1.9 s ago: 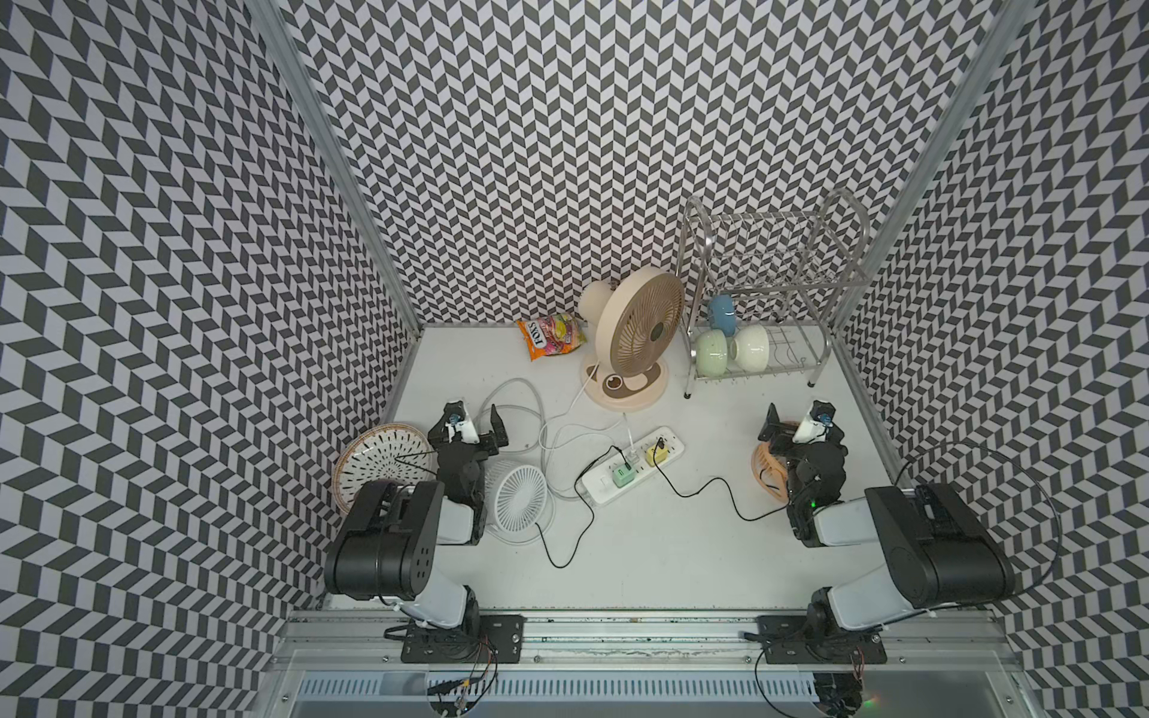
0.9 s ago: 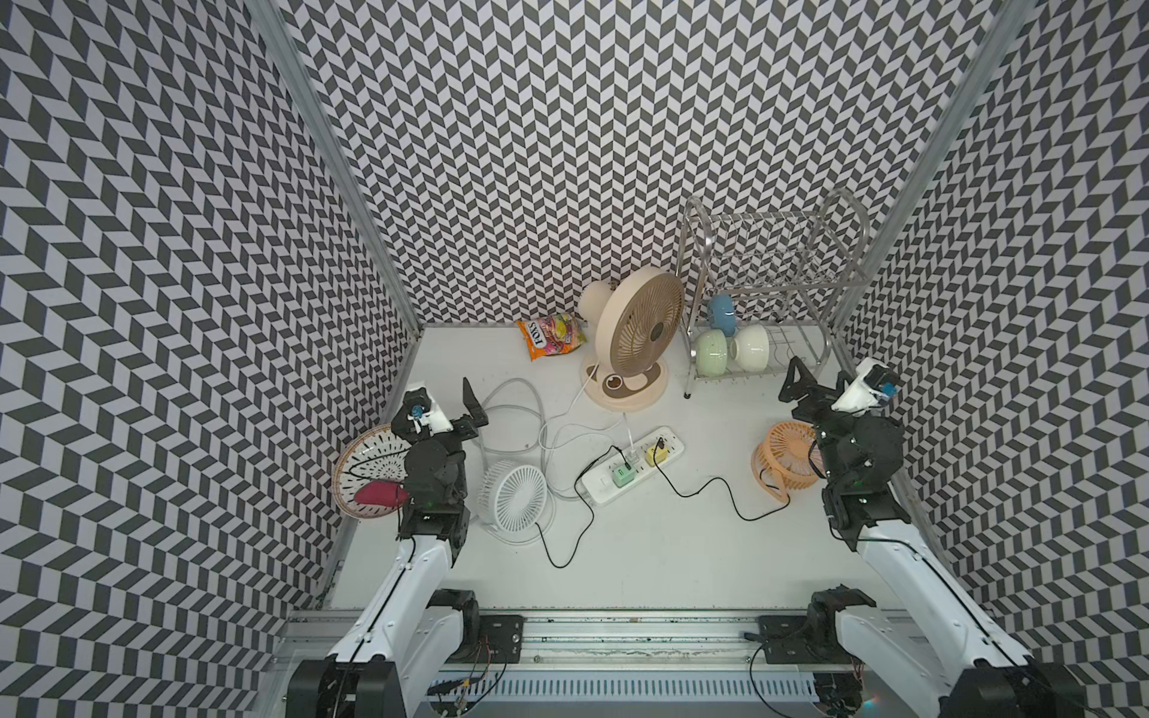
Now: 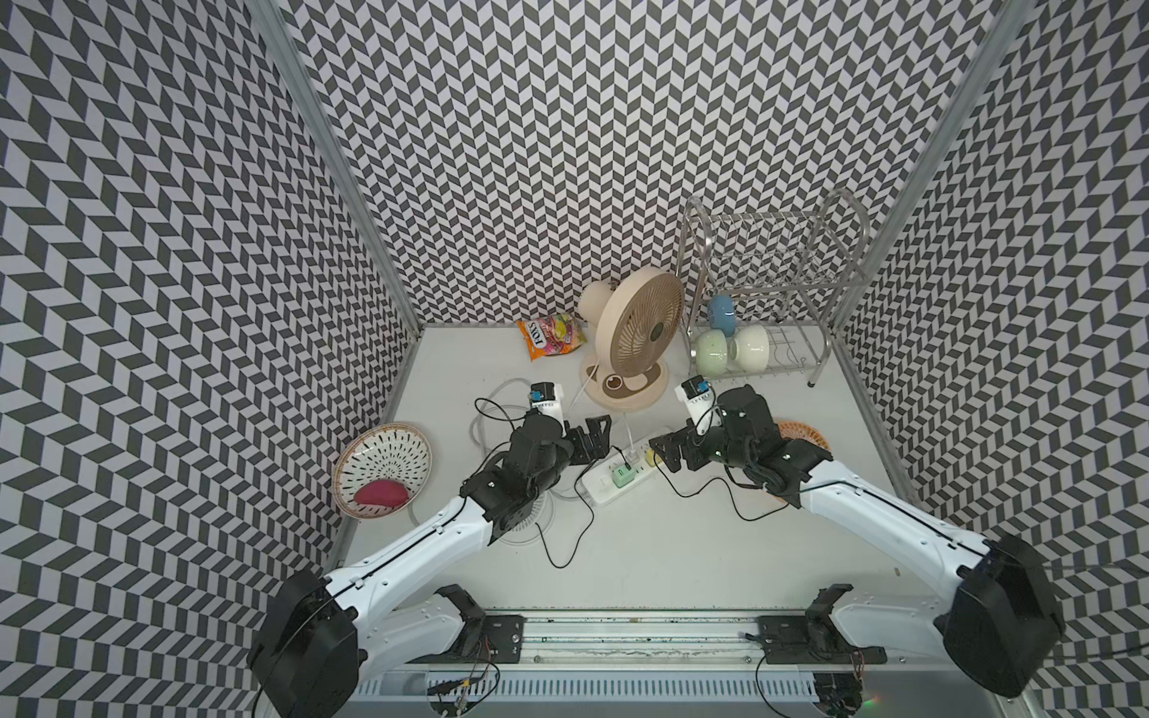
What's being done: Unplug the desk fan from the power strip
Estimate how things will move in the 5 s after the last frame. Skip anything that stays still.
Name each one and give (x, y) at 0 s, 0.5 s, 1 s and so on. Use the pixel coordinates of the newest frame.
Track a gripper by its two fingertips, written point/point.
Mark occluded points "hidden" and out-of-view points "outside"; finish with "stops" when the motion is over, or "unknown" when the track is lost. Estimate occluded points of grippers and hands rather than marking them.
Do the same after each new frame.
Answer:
robot's left gripper: (567, 423)/(608, 417) (564, 452)/(600, 449) (574, 460)/(604, 458) (584, 464)/(612, 465) (585, 468)/(610, 471) (587, 478)/(610, 481) (590, 480)/(610, 483) stops
robot's right gripper: (650, 442)/(686, 424) (639, 460)/(674, 440) (643, 462)/(666, 449) stops

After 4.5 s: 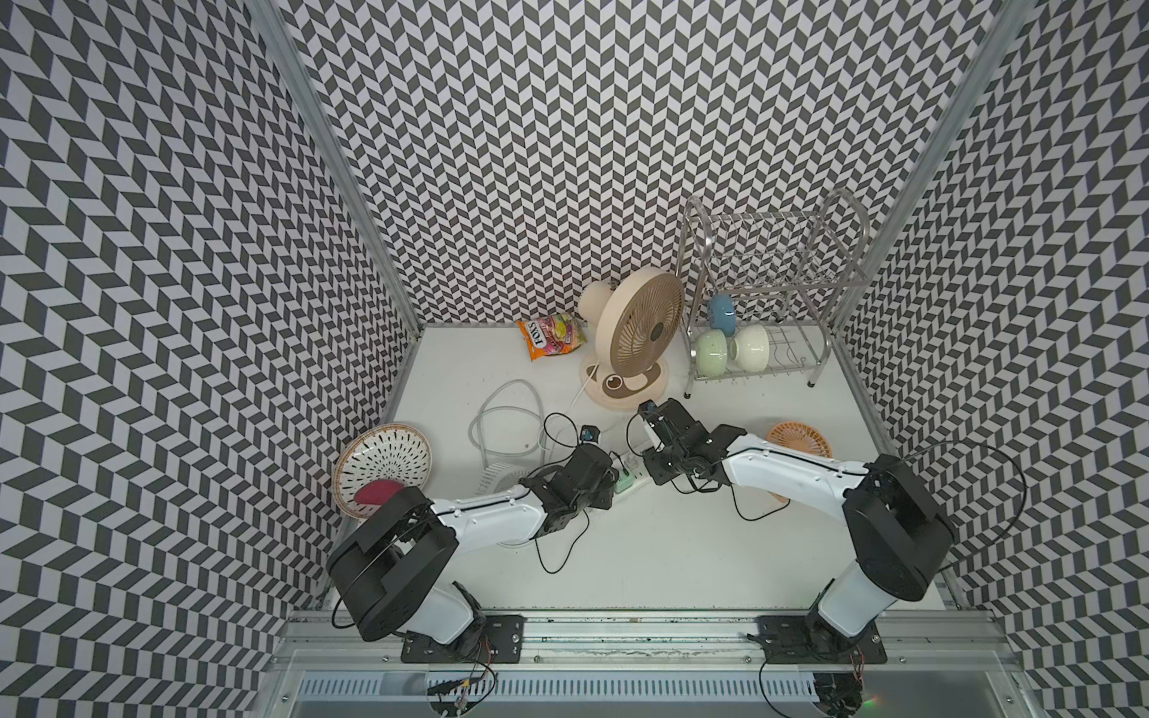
robot's left gripper: (595, 479)/(611, 481) (597, 479)/(612, 481) (596, 478)/(611, 480) (597, 477)/(612, 479) (598, 476)/(612, 478) (599, 477)/(613, 479) (599, 479)/(613, 481) (597, 482)/(612, 484) (603, 464)/(624, 470) (609, 470)/(637, 485) (621, 480)/(643, 495)
robot's right gripper: (645, 464)/(661, 455) (646, 466)/(662, 456) (646, 463)/(661, 453) (652, 456)/(667, 448) (649, 460)/(664, 450) (654, 458)/(670, 451) (648, 464)/(663, 454) (658, 436)/(675, 430) (719, 447)/(738, 445) (722, 449)/(764, 448) (676, 443)/(705, 448)

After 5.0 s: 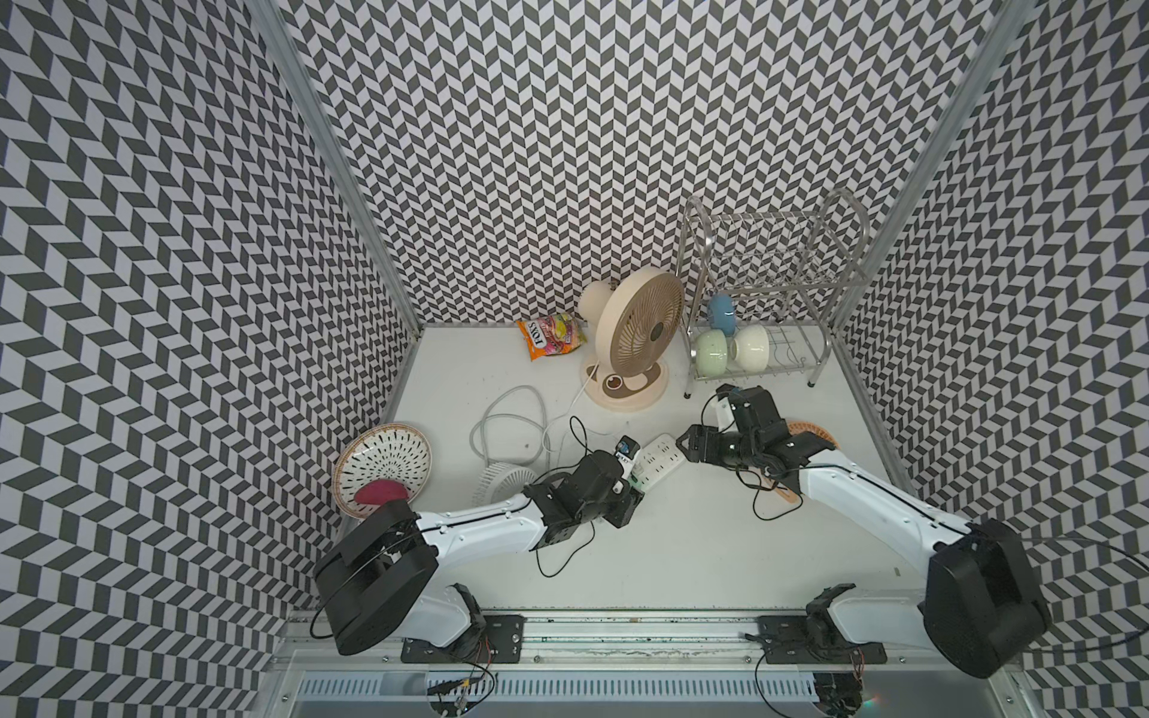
robot's right gripper: (676, 443)/(705, 448) (662, 466)/(681, 474) (660, 470)/(676, 478) (655, 473)/(670, 480) (653, 471)/(666, 477) (648, 467)/(663, 471) stops

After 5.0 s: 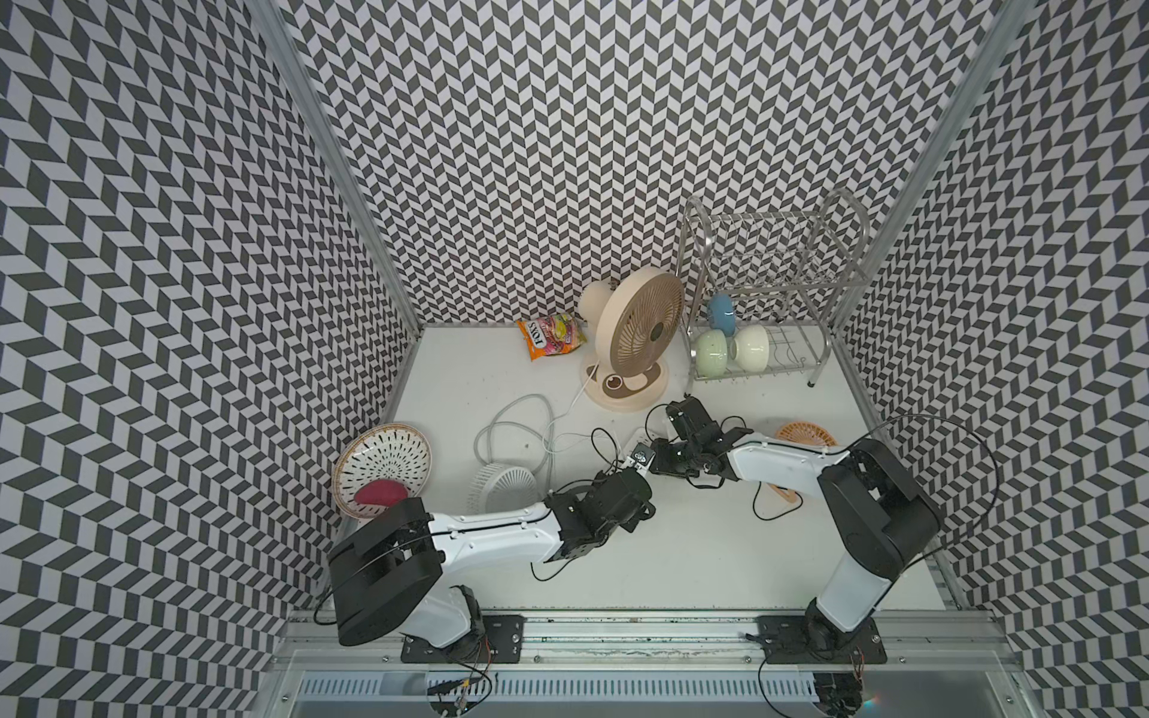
robot's left gripper: (626, 477)/(638, 485) (635, 470)/(648, 477) (626, 460)/(639, 467) (609, 444)/(622, 448) (590, 451)/(602, 453) (561, 478)/(574, 478) (544, 470)/(579, 472) (597, 446)/(622, 453) (618, 455)/(635, 461) (622, 456)/(634, 460) (624, 463)/(629, 465)
robot's right gripper: (645, 464)/(660, 466) (645, 464)/(660, 466) (645, 464)/(660, 466) (649, 468)/(679, 472) (656, 461)/(688, 467) (660, 459)/(692, 466) (662, 463)/(694, 470) (654, 461)/(679, 466) (645, 469)/(666, 475) stops

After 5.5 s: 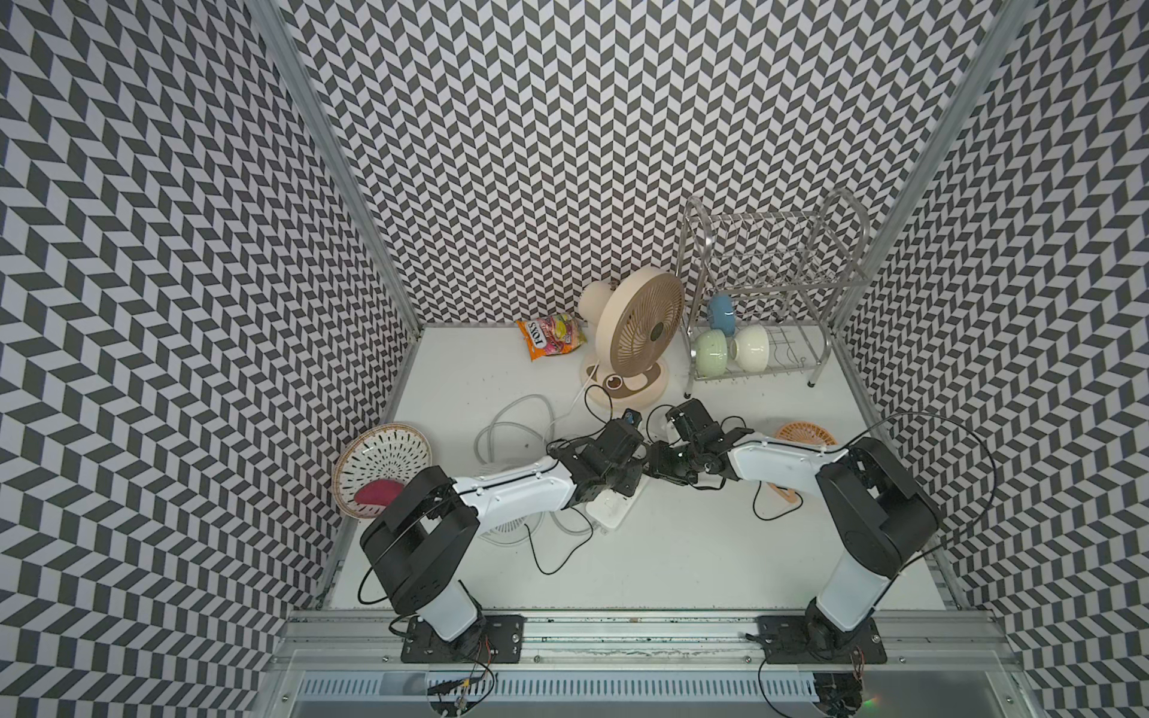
green plug adapter: hidden hidden hidden hidden hidden (567, 465) (572, 423) (572, 408) (571, 402) (568, 406) hidden
white plug: hidden hidden hidden hidden (599, 424) (576, 370) (562, 223) (561, 223) (565, 266) stops
robot's left gripper: (628, 465)/(633, 467) (624, 467)/(629, 469) (620, 468)/(624, 470) (628, 453)/(633, 455) (594, 411)/(599, 411) (569, 385)/(573, 384) (555, 215)/(560, 214) (546, 179)/(551, 179) (558, 273)/(562, 272) stops
robot's right gripper: (639, 469)/(656, 474) (636, 467)/(652, 472) (633, 467)/(650, 471) (632, 465)/(648, 469) (643, 467)/(666, 473) (678, 441)/(703, 449) (696, 433)/(722, 442) (699, 432)/(726, 442) (594, 433)/(623, 431) (554, 426)/(575, 424) (553, 421)/(564, 420)

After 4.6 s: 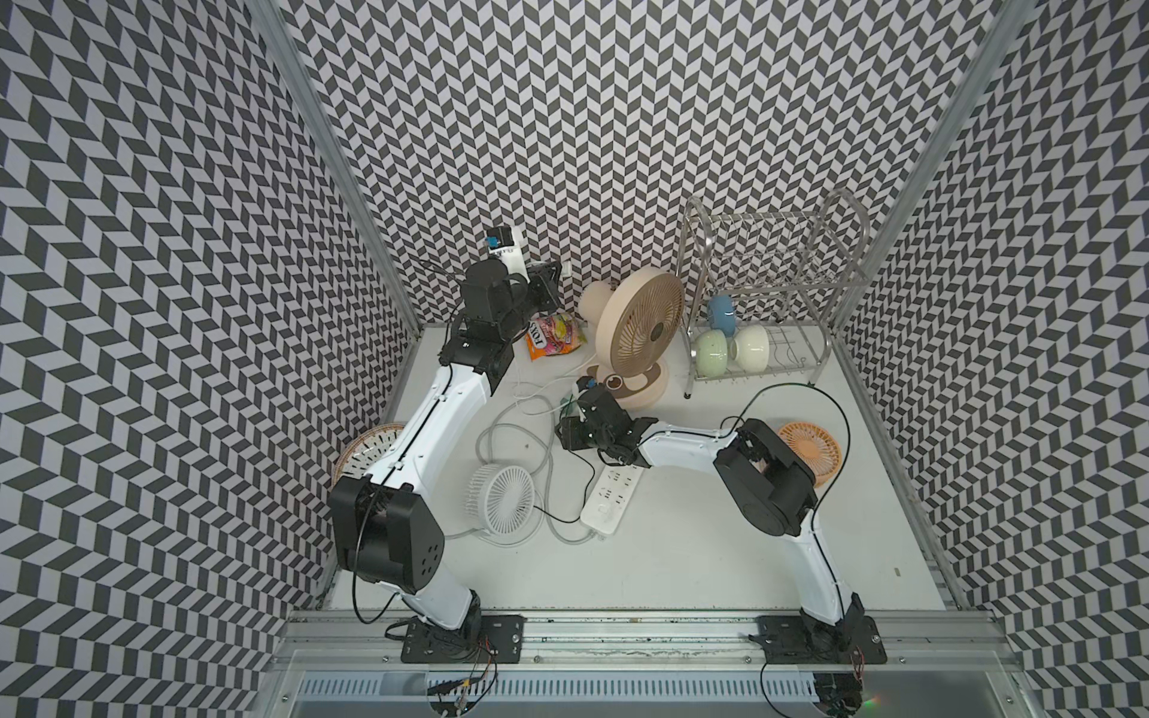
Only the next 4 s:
green plug adapter: (567, 407) hidden hidden (560, 417) (565, 442) (562, 494) (558, 519) stops
white plug: (564, 271) (564, 267) (567, 298) (569, 318) (557, 307) (552, 303) (558, 317) (565, 335) (573, 352)
robot's left gripper: (554, 265)/(558, 264) (553, 263)/(557, 262) (550, 281)/(555, 280) (561, 315)/(564, 313) (541, 296)/(544, 294) (541, 299)/(545, 297) (548, 314)/(551, 312) (549, 344)/(580, 330) (446, 358)/(490, 338)
robot's right gripper: (556, 428)/(575, 426) (558, 420)/(560, 420) (554, 397)/(556, 397) (548, 388)/(549, 387) (550, 400)/(552, 398) (539, 483)/(541, 481) (572, 452)/(605, 434) (664, 448)/(705, 442) (766, 430)/(811, 448)

